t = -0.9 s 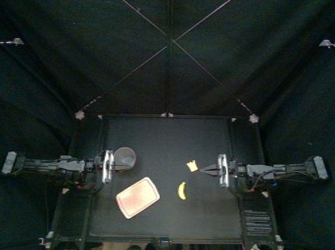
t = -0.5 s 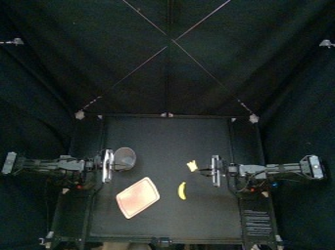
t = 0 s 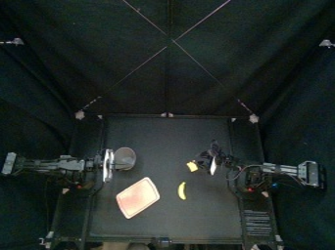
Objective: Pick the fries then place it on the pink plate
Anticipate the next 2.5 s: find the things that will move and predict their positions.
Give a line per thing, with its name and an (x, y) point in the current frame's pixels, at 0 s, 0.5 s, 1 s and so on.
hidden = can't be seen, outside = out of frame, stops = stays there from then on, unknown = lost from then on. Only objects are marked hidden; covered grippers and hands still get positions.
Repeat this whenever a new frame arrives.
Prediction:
robot's right gripper: (199, 160) (199, 161) (203, 162) (200, 163) (196, 164) (192, 165)

